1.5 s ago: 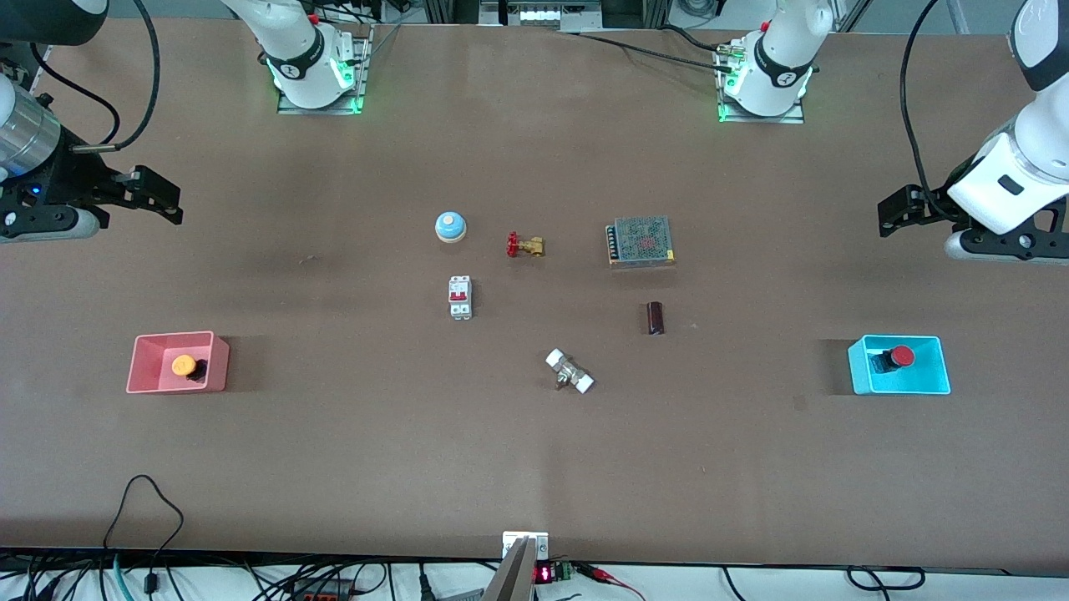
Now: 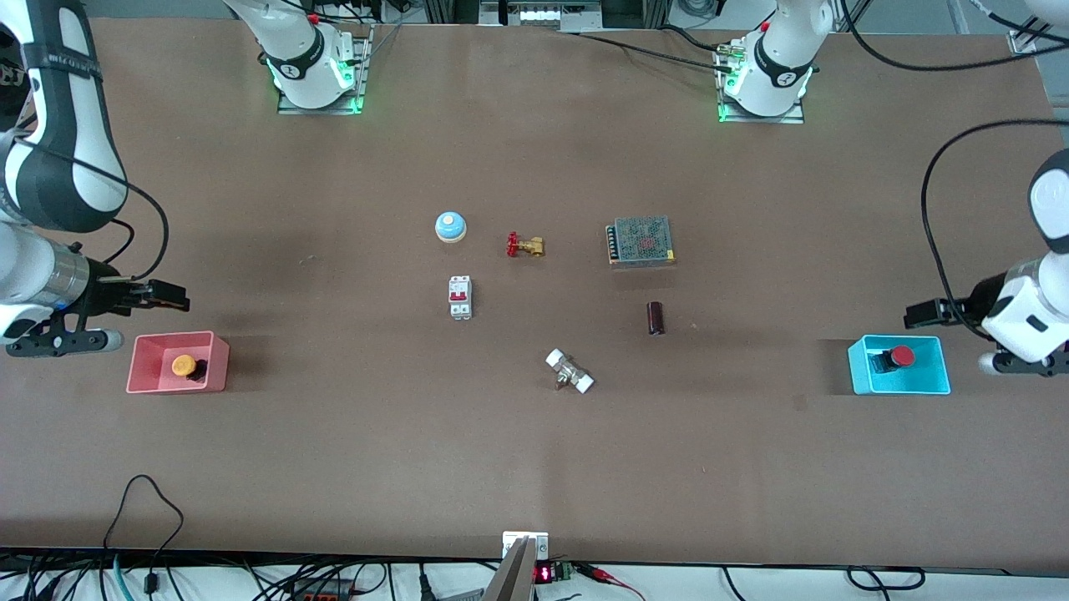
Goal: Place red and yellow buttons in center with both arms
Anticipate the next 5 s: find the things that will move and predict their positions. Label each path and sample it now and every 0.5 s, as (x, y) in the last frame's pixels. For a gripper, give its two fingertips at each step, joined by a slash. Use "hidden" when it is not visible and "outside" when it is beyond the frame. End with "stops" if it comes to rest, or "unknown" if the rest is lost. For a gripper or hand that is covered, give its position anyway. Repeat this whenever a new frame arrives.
yellow push button: (189, 366) hidden hidden hidden hidden (189, 366) (184, 367) (178, 365) (173, 348) (247, 315) (321, 312)
red push button: (897, 357) hidden hidden hidden hidden hidden hidden hidden hidden (742, 321) (742, 321)
robot's left gripper: (907, 324)/(964, 324) (902, 367)/(953, 368) (884, 370)/(930, 371) (872, 365)/(916, 367) (875, 363)/(897, 364) (911, 368)/(930, 370) (815, 345)/(833, 347) (732, 330)/(748, 330) (722, 323)/(752, 324) (752, 332)/(802, 332) (814, 325)/(875, 330)
robot's right gripper: (131, 311)/(184, 307) (135, 352)/(185, 348) (133, 372)/(185, 366) (139, 380)/(190, 376) (150, 379)/(199, 374) (159, 375)/(204, 369) (174, 374)/(198, 370) (177, 374)/(196, 371) (145, 352)/(166, 347) (258, 322)/(278, 320) (319, 319)/(337, 318)

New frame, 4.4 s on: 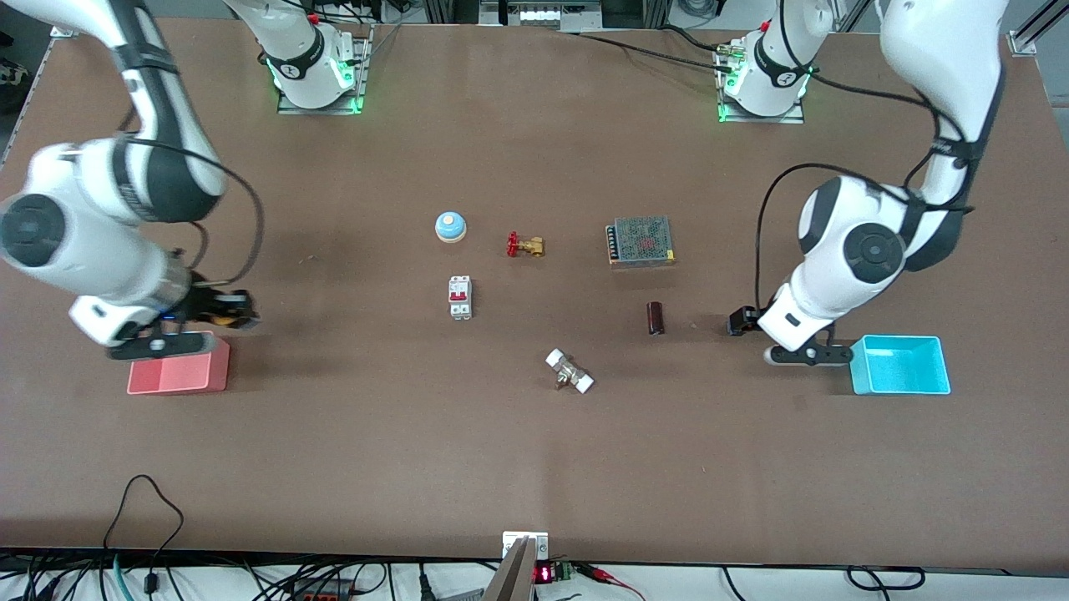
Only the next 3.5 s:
yellow push button: (227, 316) (320, 312) hidden hidden hidden (341, 307) stops
robot's left gripper: (740, 331)/(788, 331) (801, 330)/(860, 333) (863, 281)/(933, 294) (848, 276)/(916, 289) (863, 226)/(931, 237) stops
robot's right gripper: (225, 321)/(246, 319) (314, 320)/(332, 319) (329, 316)/(347, 314) (327, 316)/(351, 313) (302, 327)/(348, 323) (205, 296)/(258, 302) (89, 207)/(149, 220) (94, 200)/(155, 212)

